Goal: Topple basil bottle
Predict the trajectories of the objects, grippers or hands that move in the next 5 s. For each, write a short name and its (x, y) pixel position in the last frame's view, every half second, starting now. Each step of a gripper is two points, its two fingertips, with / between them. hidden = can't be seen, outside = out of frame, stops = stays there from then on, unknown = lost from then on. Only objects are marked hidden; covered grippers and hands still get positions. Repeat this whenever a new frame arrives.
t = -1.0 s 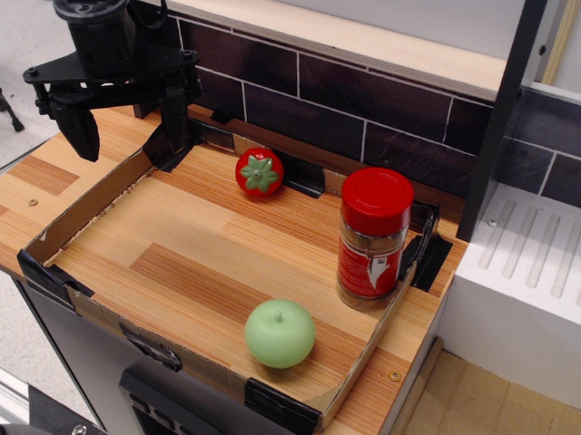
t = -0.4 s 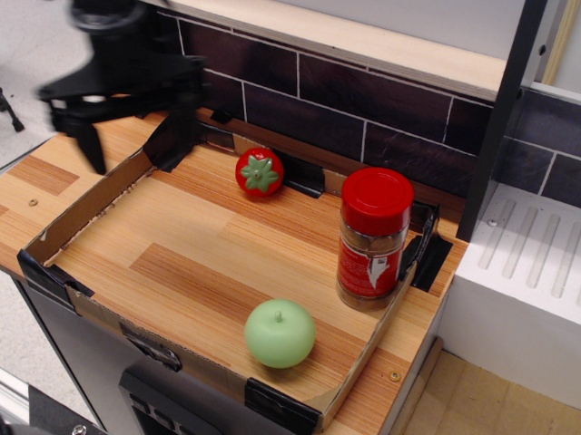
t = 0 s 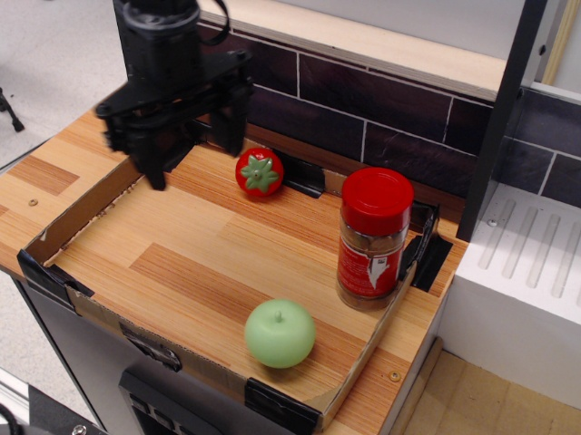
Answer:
spice bottle with red cap and label: (373, 237) (373, 237) (373, 237) (373, 237) (378, 241) (354, 232) (330, 222) (295, 202) (267, 195) (245, 218) (229, 232)
black robot gripper: (159, 188)/(233, 154) (239, 196)/(287, 144) (291, 206)/(322, 152) (333, 228)/(362, 167) (366, 248)/(391, 186) (339, 233)/(364, 174) (311, 217)/(336, 163) (260, 201)/(286, 149) (214, 199)/(238, 148) (179, 228)/(212, 175) (163, 233)/(198, 188)

